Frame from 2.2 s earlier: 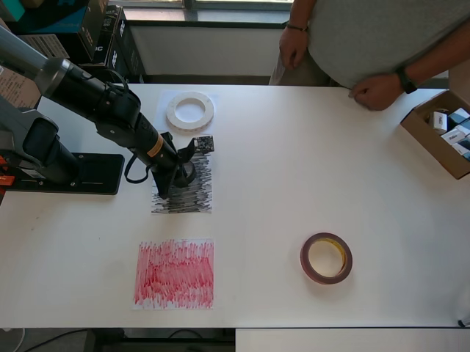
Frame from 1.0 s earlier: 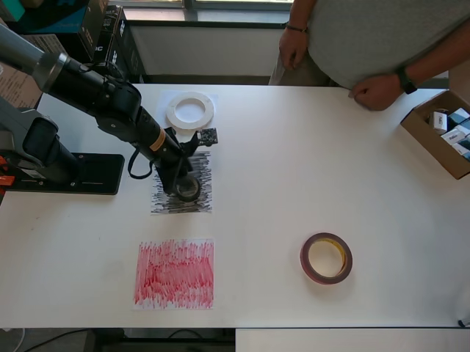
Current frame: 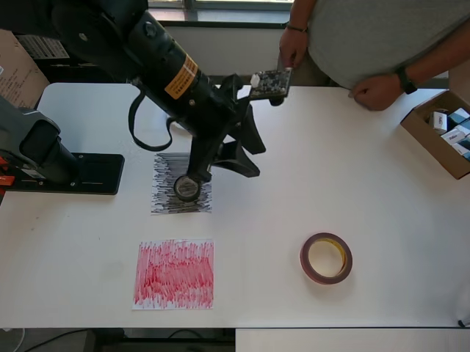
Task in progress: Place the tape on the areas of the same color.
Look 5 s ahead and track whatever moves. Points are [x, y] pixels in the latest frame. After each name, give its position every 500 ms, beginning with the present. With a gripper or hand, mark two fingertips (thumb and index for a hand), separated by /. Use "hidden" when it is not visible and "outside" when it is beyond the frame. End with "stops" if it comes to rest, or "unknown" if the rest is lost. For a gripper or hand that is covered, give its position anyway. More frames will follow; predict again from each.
red tape roll: [326, 258] [326, 258] [326, 258] [326, 258] [326, 258] [326, 257] [325, 255] [324, 253] [319, 249] [289, 254] [238, 263]
robot's right gripper: [254, 149]/[252, 162] [325, 219]/[322, 233] [325, 230]/[321, 242] [320, 240]/[314, 250] [323, 249]/[314, 257] [314, 253]/[305, 259] [309, 259]/[300, 265] [306, 260]/[302, 263] [304, 260]/[301, 263] [280, 267]/[277, 271] [213, 287]/[210, 292]

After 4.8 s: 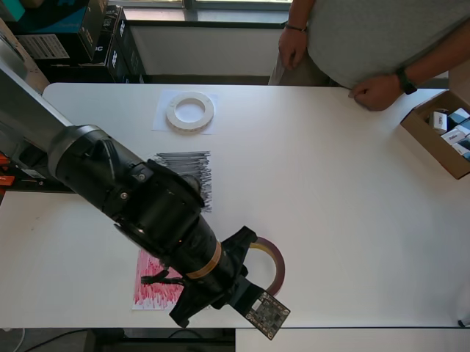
red tape roll: [254, 268] [214, 256] [186, 245] [170, 250] [171, 257] [168, 266] [171, 270] [175, 272] stops
human hand on the left: [294, 67]/[289, 69] [294, 66]/[290, 69] [295, 65]/[291, 68] [290, 60]/[285, 66] [291, 62]/[286, 66] [294, 62]/[290, 66] [297, 62]/[291, 66] [300, 61]/[290, 67] [302, 60]/[290, 68] [300, 61]/[288, 68] [286, 58]/[274, 64]
robot's right gripper: [240, 287]/[237, 293] [205, 276]/[203, 281] [180, 262]/[179, 267] [161, 268]/[159, 273] [165, 271]/[163, 276] [164, 284]/[163, 289] [171, 287]/[169, 293] [174, 290]/[172, 297] [175, 287]/[171, 301] [194, 245]/[192, 260] [183, 96]/[184, 96]

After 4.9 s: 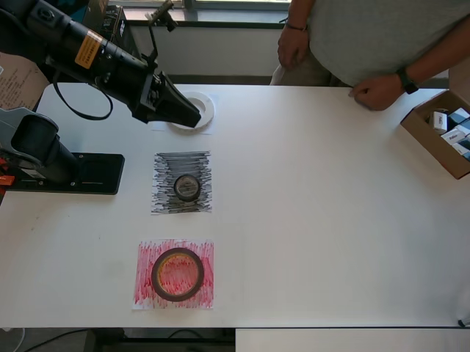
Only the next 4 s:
human hand on the left: [298, 62]/[288, 67] [236, 46]/[218, 50] [173, 30]/[148, 32] [111, 19]/[78, 21] [83, 35]/[51, 43] [191, 78]/[181, 89] [220, 84]/[217, 89] [211, 75]/[207, 80] [197, 66]/[192, 71]
human hand on the right: [350, 95]/[357, 100] [350, 97]/[357, 100] [350, 98]/[358, 101] [349, 97]/[356, 99] [340, 85]/[346, 87] [330, 75]/[337, 77] [330, 70]/[337, 72] [328, 70]/[335, 72] [324, 70]/[330, 73]
robot's right gripper: [195, 116]/[196, 118] [132, 76]/[132, 76] [103, 94]/[103, 94] [116, 103]/[116, 103] [116, 99]/[116, 99] [116, 99]/[116, 99] [117, 98]/[117, 98] [129, 120]/[129, 120] [129, 122]/[129, 122]

